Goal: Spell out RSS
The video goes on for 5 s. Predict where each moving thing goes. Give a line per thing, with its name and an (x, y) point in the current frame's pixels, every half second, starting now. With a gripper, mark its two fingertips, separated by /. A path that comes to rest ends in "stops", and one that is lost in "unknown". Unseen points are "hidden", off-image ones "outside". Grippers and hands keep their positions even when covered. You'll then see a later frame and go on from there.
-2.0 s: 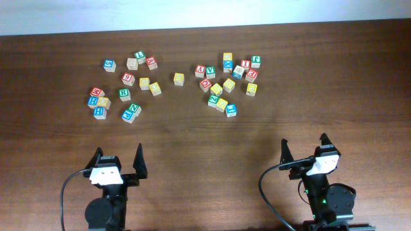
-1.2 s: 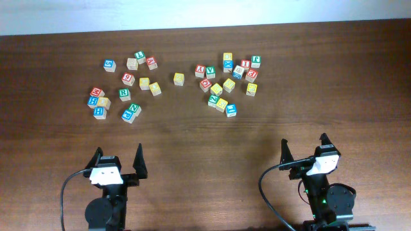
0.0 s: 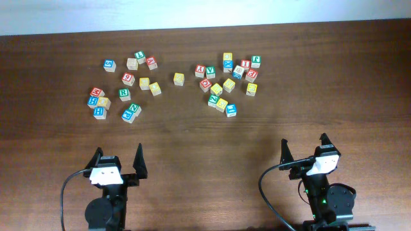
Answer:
robot's left gripper: (101, 149)/(136, 146) (118, 145)/(151, 150) (161, 160)/(185, 197) (144, 156)/(176, 193) (91, 137)/(142, 161) (90, 89)/(144, 117) (99, 74)/(140, 78) (100, 92)/(136, 89) (109, 99)/(136, 95) (106, 84)/(128, 79) (112, 89)/(132, 83)

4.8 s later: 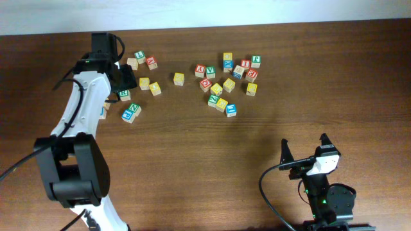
green R letter block: (125, 95) (125, 95) (125, 95) (125, 95) hidden hidden (124, 90) (149, 105) (175, 128) (171, 133) hidden
robot's left gripper: (110, 87)/(130, 81) (114, 92)/(133, 87) (114, 93)/(133, 90) (117, 92)/(133, 90) (119, 94)/(132, 92) (122, 95)/(130, 94) (120, 88)/(126, 87) (130, 80)/(137, 78) (173, 125)/(179, 125) (169, 132)/(174, 131) (166, 130)/(173, 129)

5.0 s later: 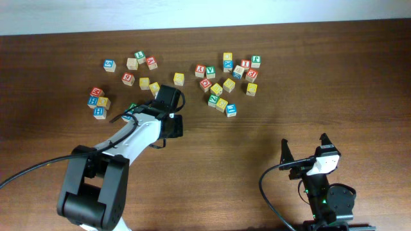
robot's left gripper: (166, 130)/(173, 129) (163, 133)/(170, 132) (164, 132)/(172, 132) (162, 132)/(174, 132) (159, 112)/(177, 110) (154, 66)/(178, 67) (164, 67)/(189, 70) (166, 65)/(187, 69) (169, 58)/(184, 72) (175, 71)/(189, 87) (180, 76)/(189, 82)

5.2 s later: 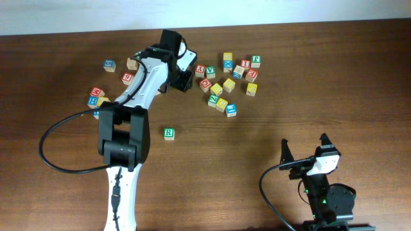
yellow S letter block: hidden hidden hidden hidden (188, 120) (187, 139) (184, 146) (184, 137) (186, 134) hidden hidden
robot's left gripper: (178, 81)/(189, 86) (178, 82)/(189, 85) (180, 83)/(185, 84) (179, 92)/(186, 92) (191, 123)/(197, 123) (186, 136)/(192, 136) (181, 143)/(186, 143) (179, 137)/(184, 137) (182, 136)/(187, 134) (194, 140)/(196, 136) (190, 141)/(192, 135)

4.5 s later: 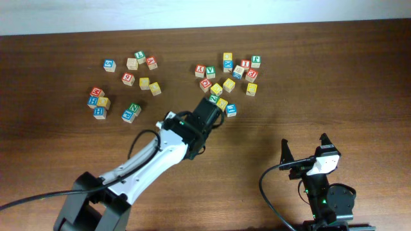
robot's left gripper: (194, 140)/(196, 136) (190, 141)/(192, 135) (186, 140)/(188, 133) (186, 137)/(189, 128) (181, 127)/(192, 113) (168, 109)/(196, 119) (179, 121)/(197, 136) (184, 125)/(199, 138) (187, 128)/(196, 134) stops

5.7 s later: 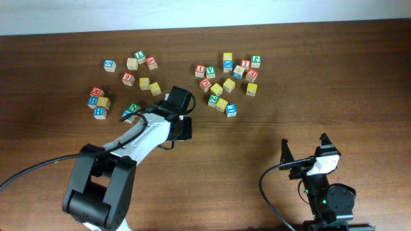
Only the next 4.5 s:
robot's left gripper: (176, 132)/(183, 132) (173, 131)/(183, 131) (174, 121)/(186, 120) (171, 114)/(201, 114) (176, 82)/(208, 88) (143, 93)/(176, 91) (76, 114)/(106, 96) (73, 115)/(103, 97) stops
robot's right gripper: (284, 140)/(317, 136) (284, 140)/(317, 136) (284, 140)/(317, 136) (284, 140)/(317, 136) (284, 140)/(317, 136) (284, 140)/(317, 136) (267, 150)/(291, 135) (299, 158)/(328, 127) (274, 58)/(304, 57) (219, 56)/(244, 63)

